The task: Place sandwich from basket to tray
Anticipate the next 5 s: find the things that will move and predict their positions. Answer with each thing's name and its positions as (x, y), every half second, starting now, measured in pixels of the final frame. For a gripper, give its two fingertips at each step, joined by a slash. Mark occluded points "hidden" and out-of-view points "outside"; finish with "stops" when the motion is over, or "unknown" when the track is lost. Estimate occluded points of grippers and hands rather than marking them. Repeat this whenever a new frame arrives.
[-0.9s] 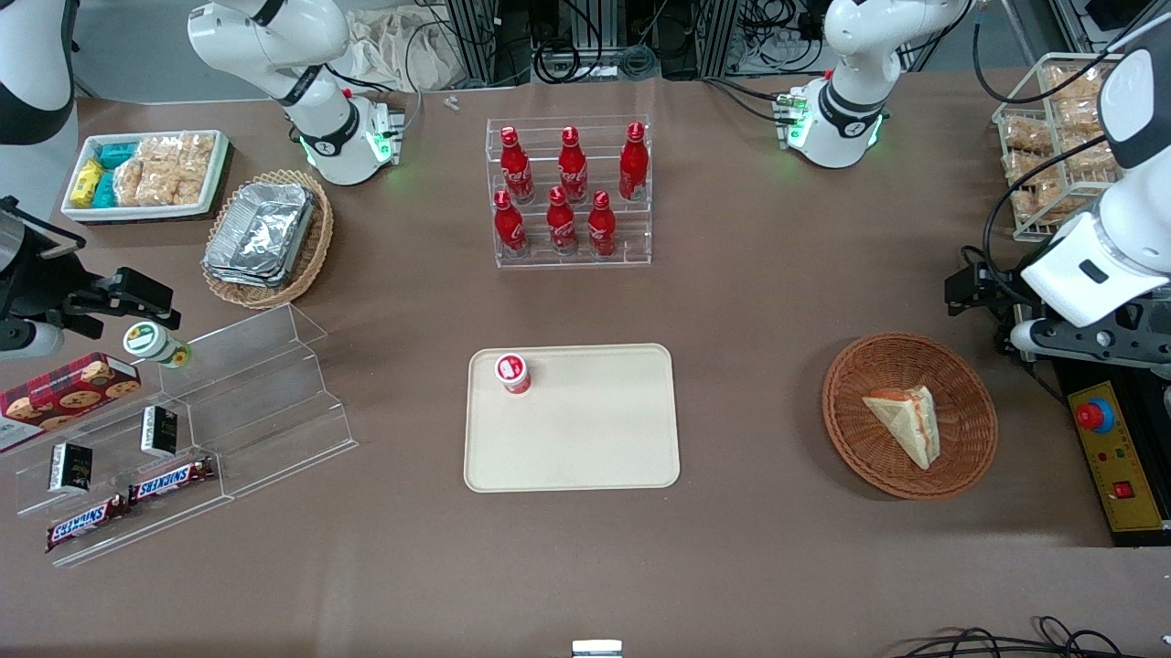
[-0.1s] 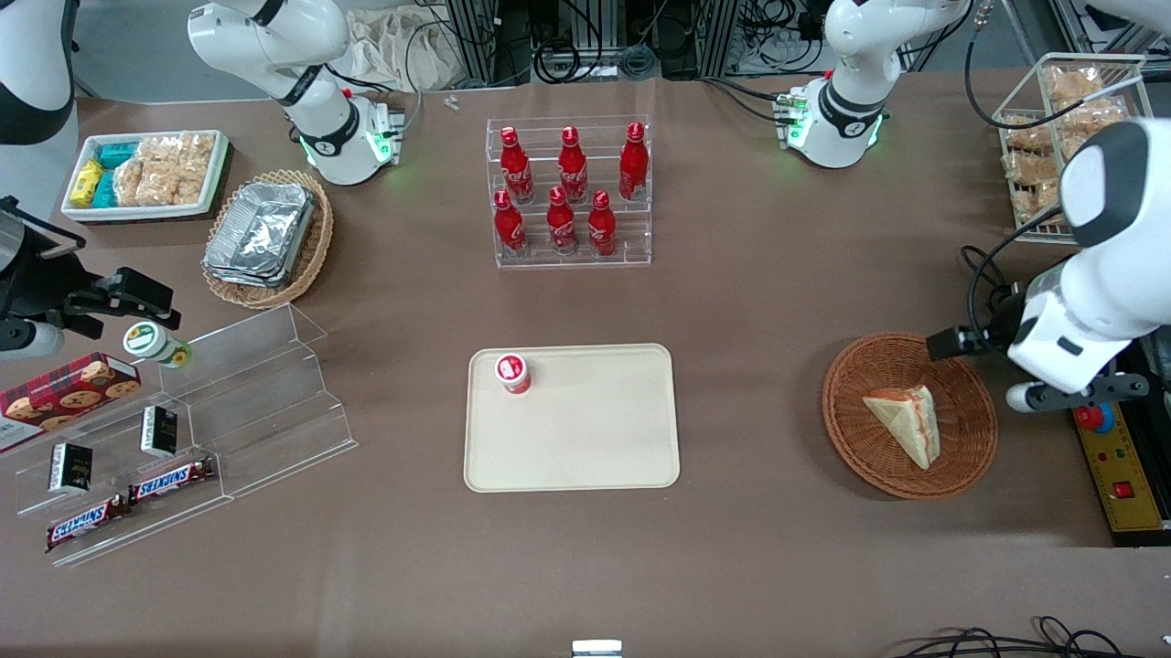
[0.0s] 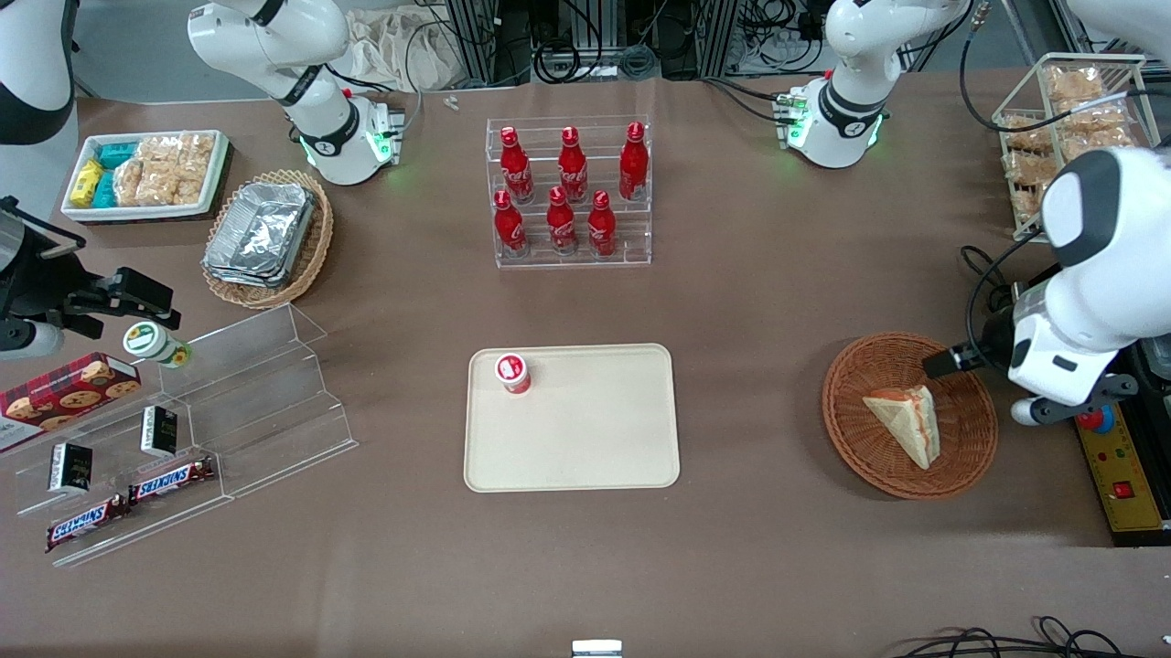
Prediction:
gripper: (930, 376)/(986, 357) (919, 402)/(957, 370) (909, 409)/(943, 374) (922, 406)/(959, 371) (947, 372)/(1008, 351) (939, 387)/(1000, 371) (927, 422)/(968, 392) (908, 420)/(944, 388) (896, 422)/(920, 395) (887, 429)/(898, 415) (904, 404)/(914, 396)

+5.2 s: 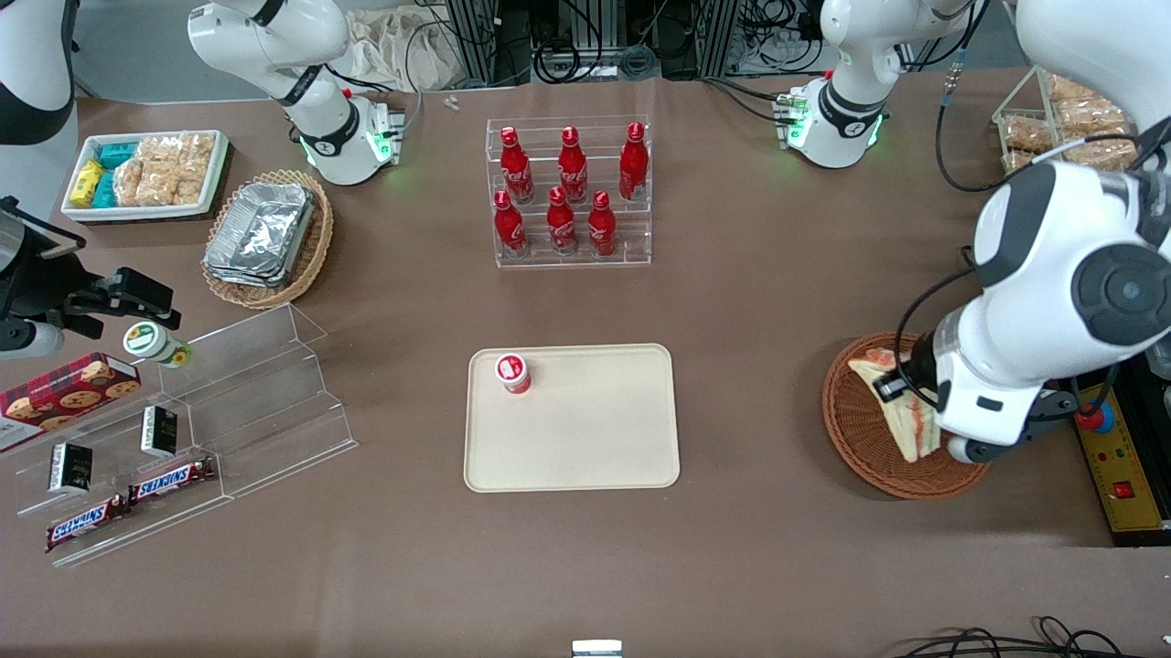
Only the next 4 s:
triangular sandwich: (904, 400) (785, 405) (665, 410) (641, 410) stops
gripper: (890, 388)/(902, 381) (773, 364)/(786, 362) (643, 387)/(655, 385) (641, 396)/(652, 394) (632, 395)/(647, 394) (623, 416)/(673, 410) (737, 410)/(799, 397) (817, 390)/(882, 386) (913, 344)/(982, 350)

